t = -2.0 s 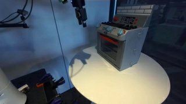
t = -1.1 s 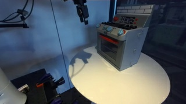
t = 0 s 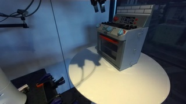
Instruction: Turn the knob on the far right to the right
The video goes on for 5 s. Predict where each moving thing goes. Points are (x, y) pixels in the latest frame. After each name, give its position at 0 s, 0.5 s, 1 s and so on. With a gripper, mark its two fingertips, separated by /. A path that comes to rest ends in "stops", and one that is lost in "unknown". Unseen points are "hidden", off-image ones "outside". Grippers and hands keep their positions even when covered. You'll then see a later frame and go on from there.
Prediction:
gripper: (103, 12)/(98, 12) (109, 15)/(102, 15) (109, 15)/(102, 15) (111, 20)/(104, 20) (116, 24)/(106, 24) (119, 23)/(107, 22) (124, 23)/(112, 22) (123, 26)/(112, 25) (122, 27)/(112, 25) (123, 31)/(113, 29) (124, 32)/(113, 30)

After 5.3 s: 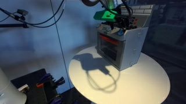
gripper: (124, 32)/(113, 29) (124, 32)/(113, 30) (123, 33)/(112, 30) (122, 33)/(111, 30) (121, 32)/(111, 30) (121, 33)/(111, 30) (121, 33)/(111, 31) (122, 32)/(115, 31) (121, 32)/(117, 31) (121, 32)/(119, 31) (121, 32)/(119, 31)

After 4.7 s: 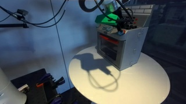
gripper: (121, 32)/(119, 31) (121, 32)/(119, 31) (121, 31)/(119, 30) (119, 30)/(118, 30) (119, 30)/(117, 28) (122, 30)/(114, 26) (123, 31)/(114, 26) (121, 32)/(115, 28) (119, 32)/(117, 31) stops

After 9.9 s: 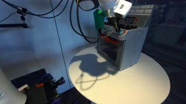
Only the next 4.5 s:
gripper: (118, 32)/(118, 31) (119, 31)/(118, 28) (120, 31)/(118, 21) (116, 32)/(112, 23) (114, 31)/(108, 23) (112, 32)/(106, 24) (107, 32)/(101, 25) (99, 30)/(93, 25) (92, 27)/(86, 23) (91, 25)/(85, 22)

